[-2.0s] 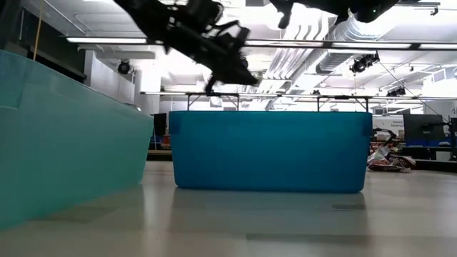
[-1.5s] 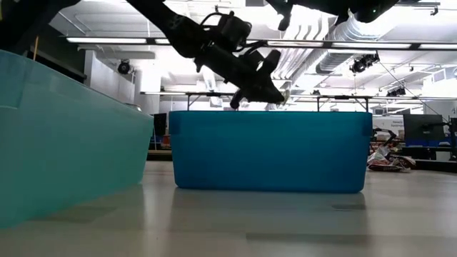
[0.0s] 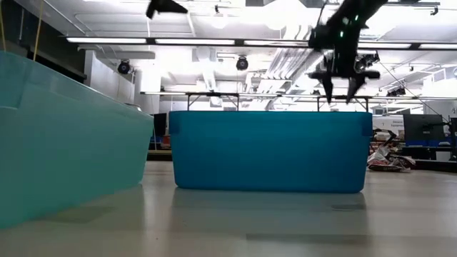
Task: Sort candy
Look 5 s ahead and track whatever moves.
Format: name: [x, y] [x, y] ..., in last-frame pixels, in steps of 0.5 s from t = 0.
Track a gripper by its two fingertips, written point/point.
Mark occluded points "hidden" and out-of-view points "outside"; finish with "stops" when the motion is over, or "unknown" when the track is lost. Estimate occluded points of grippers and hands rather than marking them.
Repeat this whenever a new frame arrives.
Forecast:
robot's left gripper: [187, 12]/[193, 0] [171, 4]/outside [172, 5]/outside [173, 3]/outside outside outside outside outside outside stops
robot's right gripper: [330, 106]/[347, 106] [338, 144]/[354, 142] [343, 152]/[351, 150] [347, 153]/[347, 153] [328, 111]/[328, 111] [293, 100]/[293, 100] [286, 103]/[293, 107] [342, 108]/[357, 107] [365, 133]/[380, 128] [371, 150]/[385, 144] [378, 157]/[385, 153]

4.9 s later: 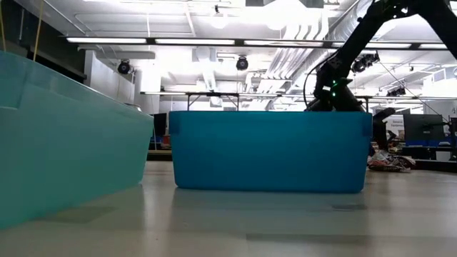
yellow-green wrapped candy: hidden hidden [301, 71] [286, 64] [265, 75] hidden hidden hidden hidden hidden hidden
robot's left gripper: outside outside outside outside [176, 10]/outside [187, 26]/[192, 9] [186, 27]/[191, 11] [186, 27]/[191, 11] [185, 28]/[191, 12] [183, 33]/[189, 17] [183, 33]/[189, 17]
robot's right gripper: [378, 157]/[388, 151] [366, 138]/[366, 138] [307, 73]/[307, 73] [285, 63]/[285, 63] [269, 75]/[269, 75] [281, 122]/[281, 122] [286, 123]/[291, 125] [290, 74]/[300, 81] [321, 74]/[335, 78] [368, 128]/[390, 127] [367, 146]/[389, 148]

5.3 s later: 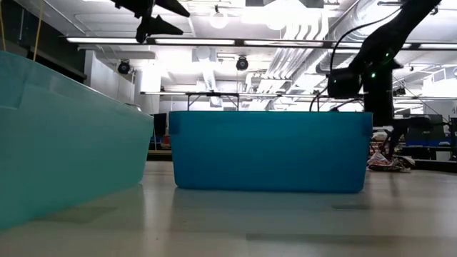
robot's left gripper: [183, 34]/[189, 18] [181, 35]/[188, 19] [181, 33]/[187, 17] [181, 33]/[187, 17] [181, 33]/[187, 17] [181, 33]/[187, 17] [184, 27]/[188, 10] [116, 96]/[131, 93] [97, 125]/[111, 125] [85, 130]/[98, 134] [70, 139]/[82, 147]
robot's right gripper: [370, 158]/[389, 160] [359, 146]/[361, 146] [292, 85]/[292, 85] [289, 113]/[289, 113] [282, 96]/[296, 106] [268, 44]/[280, 57] [265, 35]/[274, 51] [266, 36]/[275, 51] stops

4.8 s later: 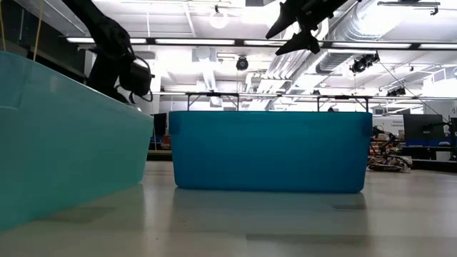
silver soda can: [128, 135] [137, 135] [143, 134] [146, 134] stops
light green wrapped candy: hidden hidden hidden hidden hidden hidden hidden hidden [264, 54] [286, 53] [283, 99]
robot's left gripper: [74, 133]/[85, 141] [84, 144]/[97, 150] [105, 141]/[111, 146] [138, 140]/[144, 135] [137, 146]/[146, 142] [136, 161]/[147, 160] [157, 138]/[158, 138] [204, 68]/[204, 68] [247, 59]/[247, 59] [287, 51]/[287, 51] [285, 96]/[285, 96]
robot's right gripper: [267, 39]/[276, 54] [267, 39]/[276, 54] [267, 39]/[276, 54] [269, 41]/[279, 57] [270, 43]/[280, 58] [270, 44]/[281, 59] [270, 44]/[281, 59] [277, 53]/[287, 64] [289, 28]/[297, 40] stops

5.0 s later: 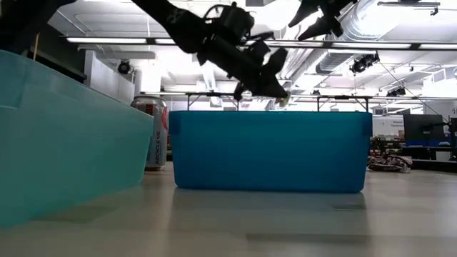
light green wrapped candy: [283, 99] [280, 109] hidden hidden hidden hidden hidden hidden hidden hidden hidden
robot's left gripper: [285, 96]/[285, 96] [275, 107]/[285, 102] [272, 99]/[285, 87] [263, 86]/[275, 74] [205, 61]/[215, 51] [130, 117]/[142, 114] [109, 139]/[112, 140] [108, 150]/[106, 153] [99, 162]/[96, 164] [112, 114]/[112, 114] [69, 26]/[69, 25]
robot's right gripper: [289, 28]/[299, 40] [289, 27]/[299, 40] [290, 29]/[300, 41] [290, 29]/[300, 41] [290, 30]/[300, 42] [290, 30]/[300, 43] [284, 41]/[295, 53] [283, 42]/[294, 54] [283, 42]/[294, 54] [283, 42]/[294, 54] [279, 32]/[287, 48]

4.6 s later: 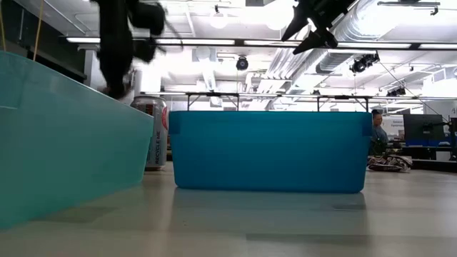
robot's left gripper: [116, 95]/[116, 95] [39, 13]/[38, 10] outside outside outside [17, 158]/outside [71, 46]/[30, 7] [149, 16]/outside [167, 58]/[175, 41] [177, 50]/[186, 34] [180, 48]/[189, 30]
robot's right gripper: [283, 42]/[293, 54] [277, 24]/[284, 42] outside/[276, 7] outside/[279, 5] outside/[282, 10] outside/[282, 10] outside/[282, 10] outside/[282, 11] [335, 64]/[354, 70] [369, 106]/[380, 111] [376, 129]/[380, 135]

